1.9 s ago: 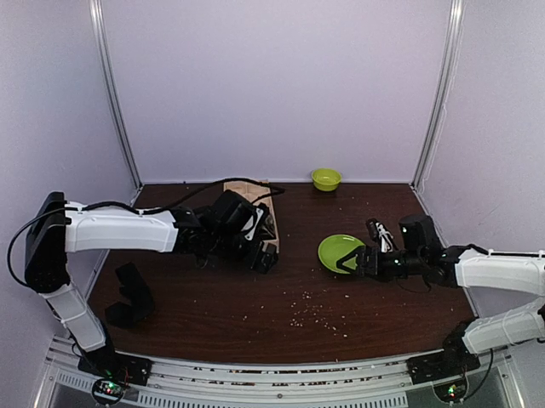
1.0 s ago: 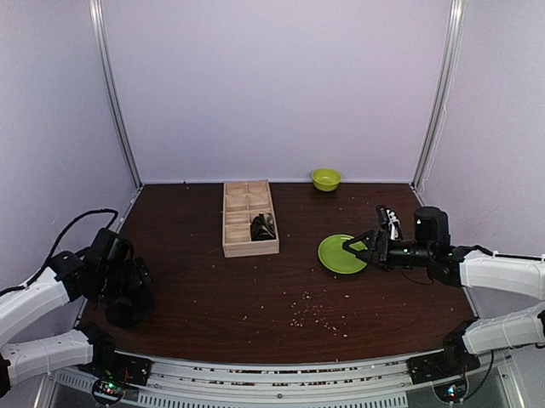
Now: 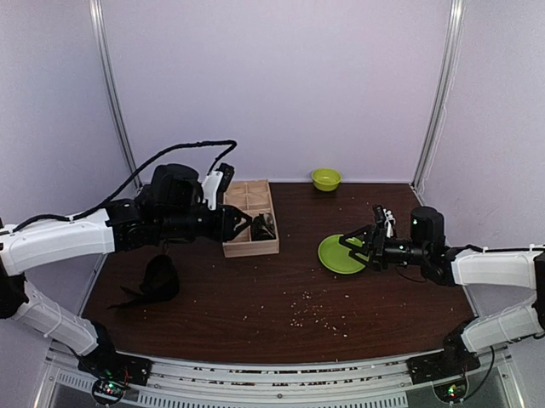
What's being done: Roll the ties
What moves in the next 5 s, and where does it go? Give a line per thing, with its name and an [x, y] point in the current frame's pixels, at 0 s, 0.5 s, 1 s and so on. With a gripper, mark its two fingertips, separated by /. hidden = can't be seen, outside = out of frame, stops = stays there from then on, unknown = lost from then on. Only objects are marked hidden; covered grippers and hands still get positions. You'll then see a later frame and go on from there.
black necktie: [156, 283] [156, 283] [173, 281] [236, 267] [264, 255] [272, 262] [275, 265] [309, 261] [394, 256] [379, 269] [327, 304]
left gripper: [251, 222]/[251, 218] [177, 269]/[186, 262] [185, 272]/[195, 260] [257, 257]/[259, 248] [286, 242]/[287, 237] [294, 249]/[295, 244] [291, 262]/[294, 255] [288, 270]/[289, 263] [266, 238]/[266, 229] [237, 230]/[239, 224] [218, 235]/[222, 227]
right gripper: [340, 239]/[350, 254] [340, 240]/[351, 256] [340, 241]/[351, 256] [327, 239]/[334, 260] [306, 227]/[307, 258] [300, 210]/[303, 263] [299, 207]/[301, 234] [320, 193]/[320, 199] [409, 192]/[409, 198] [366, 240]/[372, 245] [278, 311]/[286, 314]

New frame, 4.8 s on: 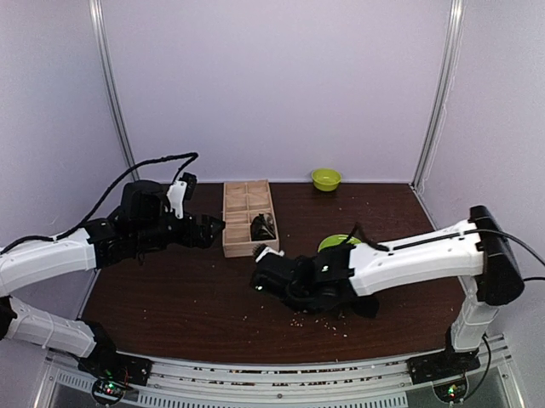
black necktie: [336, 300] [309, 313] [312, 310] [313, 308] [307, 294] [246, 273] [232, 238] [227, 236] [235, 249] [258, 269] [288, 291]
left gripper: [221, 229]/[225, 223] [211, 247]/[217, 237] [257, 290]/[265, 284] [271, 310]/[282, 306] [268, 258]/[276, 250] [255, 199]/[257, 192] [246, 178]/[249, 164] [240, 165]/[244, 150] [226, 168]/[228, 155] [218, 199]/[221, 187] [221, 255]/[226, 242]
right gripper: [294, 304]/[301, 308] [245, 326]/[254, 328] [305, 296]/[313, 304] [336, 275]/[342, 285] [338, 262]/[341, 269] [324, 241]/[324, 246] [274, 270]/[275, 274] [244, 291]/[245, 299] [255, 292]/[257, 300] [284, 291]/[288, 297] [309, 296]/[319, 303]

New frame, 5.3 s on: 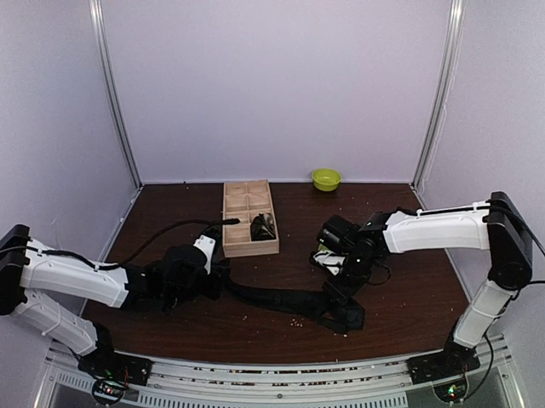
black necktie: [305, 303] [295, 301] [295, 301] [298, 300] [300, 301] [300, 301] [300, 301] [299, 298] [297, 291] stops
left gripper: [223, 286]/[229, 272] [210, 286]/[219, 270] [224, 288]/[238, 273] [223, 287]/[238, 271] [220, 285]/[234, 269] [213, 280]/[228, 256] [214, 280]/[228, 256] [215, 282]/[229, 257] [219, 283]/[234, 261] [252, 282]/[271, 272] [302, 284]/[320, 276]
right gripper: [324, 298]/[336, 306] [333, 307]/[349, 315] [327, 318]/[340, 327] [335, 305]/[349, 315] [339, 300]/[352, 309] [304, 311]/[320, 322] [311, 313]/[330, 327] [321, 304]/[338, 318] [335, 289]/[350, 300] [355, 279]/[366, 288] [368, 279]/[376, 286]

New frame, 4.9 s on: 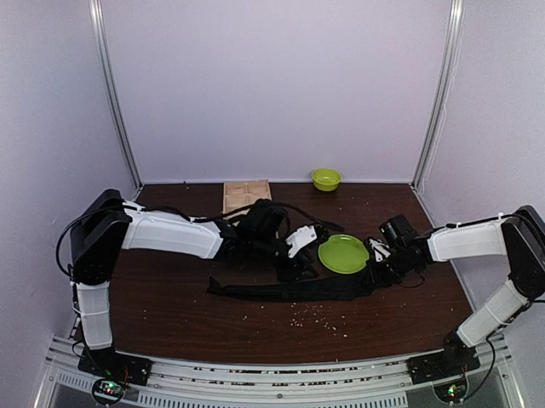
black necktie: [299, 290] [299, 290] [299, 290] [301, 290] [305, 290] [308, 290] [309, 290] [309, 290] [342, 294] stops
left gripper: [301, 282]/[318, 275] [313, 294]/[329, 288] [312, 296]/[328, 291] [312, 295]/[328, 288] [309, 294]/[325, 287] [277, 292]/[294, 283] [257, 290]/[275, 281] [254, 284]/[274, 275] [252, 288]/[270, 276] [263, 294]/[280, 287] [266, 298]/[285, 292]
right gripper: [368, 279]/[376, 286] [368, 279]/[376, 287] [370, 280]/[377, 288] [370, 281]/[379, 289] [375, 283]/[383, 291] [378, 279]/[385, 287] [362, 278]/[372, 283] [328, 286]/[338, 291] [360, 292]/[370, 298] [350, 286]/[363, 291] [347, 294]/[360, 299]

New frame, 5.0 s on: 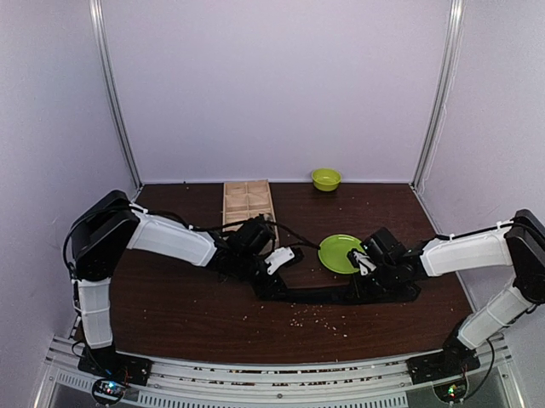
black necktie: [344, 293] [352, 296] [358, 296] stops
left gripper: [266, 298]/[285, 292] [268, 308]/[288, 299] [250, 303]/[275, 284] [264, 317]/[269, 295] [272, 316]/[278, 300] [281, 312]/[290, 297] [290, 309]/[296, 297] [295, 309]/[305, 291] [296, 309]/[307, 291] [297, 310]/[307, 293] [292, 315]/[301, 293]
right gripper: [347, 294]/[359, 300] [358, 293]/[369, 297] [340, 265]/[343, 270] [304, 290]/[314, 295] [294, 301]/[307, 305] [294, 304]/[307, 307] [298, 300]/[311, 305] [302, 293]/[310, 300] [302, 293]/[310, 300] [302, 295]/[311, 302] [300, 297]/[311, 303]

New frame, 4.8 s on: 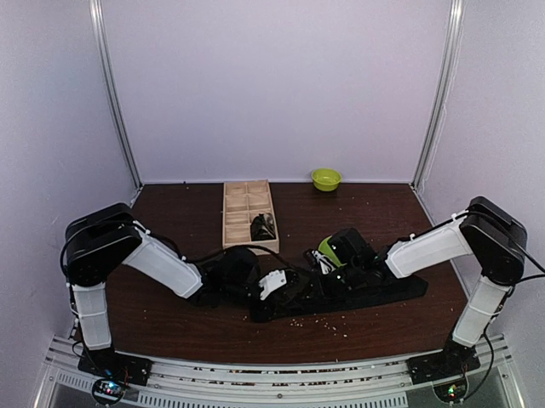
left gripper: [293, 314]/[305, 292] [291, 316]/[294, 293] [297, 314]/[303, 295] [300, 314]/[308, 296] [296, 319]/[298, 296] [300, 317]/[302, 300] [303, 313]/[306, 299] stops
right gripper: [302, 295]/[312, 302] [294, 302]/[308, 305] [301, 301]/[311, 305] [304, 300]/[314, 305] [302, 301]/[314, 306] [303, 302]/[313, 306] [305, 301]/[314, 305] [306, 292]/[311, 300] [304, 291]/[308, 301] [305, 294]/[310, 303] [307, 296]/[312, 305]

